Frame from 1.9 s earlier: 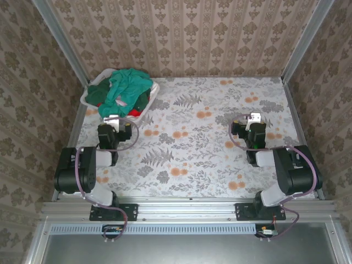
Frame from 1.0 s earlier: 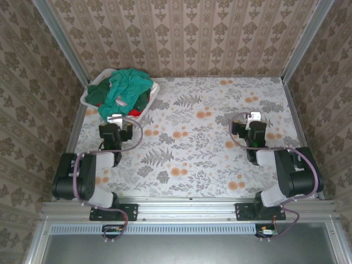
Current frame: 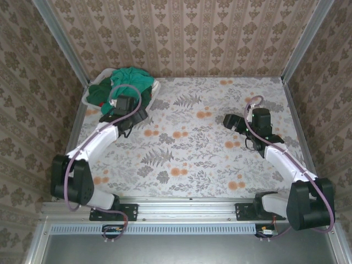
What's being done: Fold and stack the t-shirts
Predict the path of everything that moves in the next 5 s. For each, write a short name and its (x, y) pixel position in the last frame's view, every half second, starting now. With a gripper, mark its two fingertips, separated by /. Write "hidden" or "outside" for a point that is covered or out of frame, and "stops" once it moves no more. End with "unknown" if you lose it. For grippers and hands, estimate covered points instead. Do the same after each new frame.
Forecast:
teal printed t-shirt: (128, 90) (127, 90) (127, 91) (126, 91) (125, 91) (125, 91) (128, 95) (127, 105) (118, 107) (116, 107) (111, 107)
white laundry basket with clothes: (122, 96) (121, 96) (121, 96) (121, 96) (120, 96) (120, 96) (122, 101) (124, 111) (117, 109) (115, 109) (112, 108)
robot's left gripper: (124, 122)/(141, 113) (125, 123)/(136, 116) (110, 135)/(115, 130) (151, 96)/(162, 99) (156, 96)/(164, 101) (150, 96)/(158, 101) (153, 110)/(154, 111) (147, 131)/(148, 132) (126, 121)/(135, 134) (143, 106)/(161, 110) (136, 121)/(148, 118)
robot's right gripper: (227, 118)/(243, 123) (226, 121)/(242, 126) (223, 122)/(239, 127) (222, 123)/(237, 128) (222, 125)/(238, 130) (222, 125)/(238, 131) (222, 125)/(238, 131) (222, 127)/(237, 133) stops

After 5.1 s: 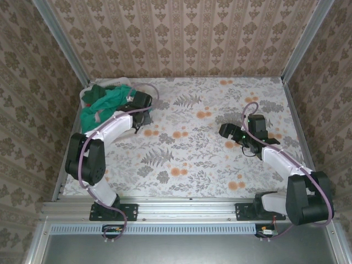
teal printed t-shirt: (110, 107) (104, 102) (98, 98) (95, 94) (95, 94) (95, 94) (96, 94) (120, 94) (182, 100) (187, 131) (185, 138)
white laundry basket with clothes: (111, 108) (103, 104) (97, 100) (93, 96) stops
robot's left gripper: (135, 121)/(144, 119) (128, 125)/(131, 126) (117, 117)/(120, 117) (108, 109)/(120, 113) (102, 87)/(122, 88) (91, 83)/(105, 79) (107, 83)/(108, 83) (105, 42)/(105, 42) (160, 39)/(160, 39) (131, 102)/(145, 102) (130, 127)/(148, 126)
robot's right gripper: (221, 129)/(236, 136) (220, 132)/(235, 139) (219, 128)/(233, 134) (219, 128)/(233, 135) (220, 127)/(235, 133) (220, 127)/(235, 133) (221, 128)/(236, 134) (222, 126)/(237, 132) (214, 124)/(228, 125) (212, 131)/(227, 132) (199, 139)/(211, 137)

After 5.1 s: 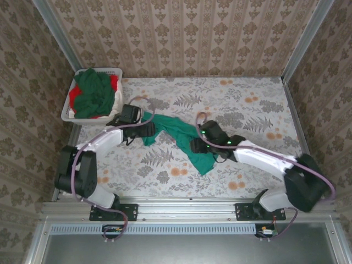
teal printed t-shirt: (185, 138) (185, 138) (186, 139) (173, 123) (169, 115) (172, 117) (194, 123) (206, 124) (206, 124) (197, 117) (195, 118)
robot's left gripper: (135, 130)/(151, 129) (146, 136)/(148, 136) (138, 123)/(138, 123) (104, 94)/(104, 94) (94, 78)/(94, 78) (108, 65)/(108, 65) (130, 82)/(137, 81) (141, 120)/(158, 121) (161, 141)/(169, 142) (156, 128)/(156, 128) (148, 125)/(155, 124)
robot's right gripper: (193, 144)/(204, 142) (183, 146)/(194, 144) (195, 146)/(197, 146) (225, 116)/(226, 116) (248, 101)/(249, 100) (238, 86)/(239, 86) (238, 87)/(242, 87) (231, 119)/(246, 121) (230, 155)/(243, 159) (235, 144)/(235, 144) (232, 121)/(239, 123)

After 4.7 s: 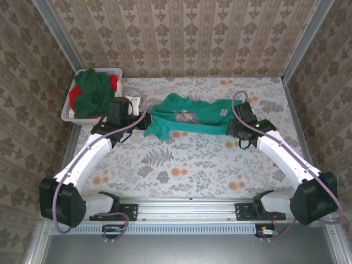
teal printed t-shirt: (194, 116) (196, 120) (196, 120) (196, 120) (196, 120) (192, 118) (184, 101) (182, 77) (188, 103) (191, 135) (190, 140)
robot's left gripper: (150, 117)/(150, 117) (145, 132)/(155, 131) (148, 143)/(159, 142) (148, 137)/(158, 137) (156, 137)/(156, 137) (141, 117)/(142, 117) (129, 57)/(129, 57) (112, 20)/(112, 20) (122, 124)/(123, 124) (133, 156)/(143, 155) (139, 117)/(155, 116)
robot's right gripper: (235, 129)/(236, 129) (232, 124)/(240, 126) (226, 125)/(234, 127) (227, 124)/(232, 125) (229, 125)/(229, 125) (233, 118)/(234, 119) (225, 71)/(226, 72) (257, 29)/(258, 30) (243, 124)/(244, 124) (236, 146)/(245, 149) (213, 111)/(219, 112)

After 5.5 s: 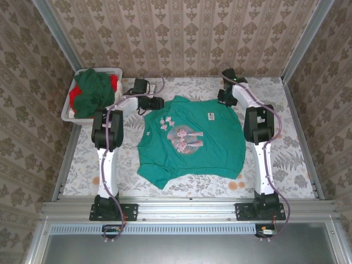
robot's left gripper: (154, 106)/(162, 105) (152, 108)/(158, 107) (172, 92)/(179, 94) (171, 103)/(172, 103) (150, 101)/(150, 101) (150, 97)/(157, 98) (160, 93)/(169, 94) (162, 96)/(165, 97) (175, 90)/(175, 90) (165, 97)/(180, 100) (161, 99)/(174, 105)
robot's right gripper: (223, 103)/(226, 104) (237, 107)/(240, 109) (233, 110)/(236, 111) (233, 113)/(236, 115) (236, 114)/(239, 116) (233, 107)/(236, 109) (225, 107)/(229, 108) (225, 112)/(229, 113) (225, 115)/(229, 116) (226, 121)/(230, 123) (226, 124)/(231, 125)

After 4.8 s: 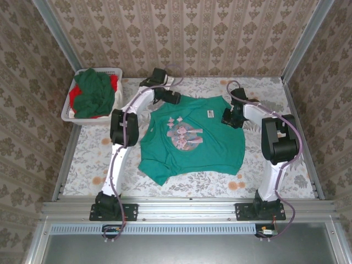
robot's left gripper: (163, 96)/(177, 100) (155, 98)/(169, 104) (138, 98)/(153, 102) (137, 98)/(153, 103) (136, 99)/(152, 103) (130, 95)/(149, 97) (137, 157)/(149, 155) (139, 178)/(148, 177) (134, 171)/(141, 170) (142, 170)/(142, 170) (134, 172)/(146, 169)
robot's right gripper: (224, 122)/(228, 124) (231, 124)/(236, 126) (234, 131)/(239, 133) (217, 106)/(221, 107) (240, 109)/(244, 111) (234, 117)/(239, 119) (226, 167)/(233, 168) (226, 166)/(234, 168) (219, 157)/(227, 158) (222, 157)/(231, 158) (223, 157)/(232, 159)

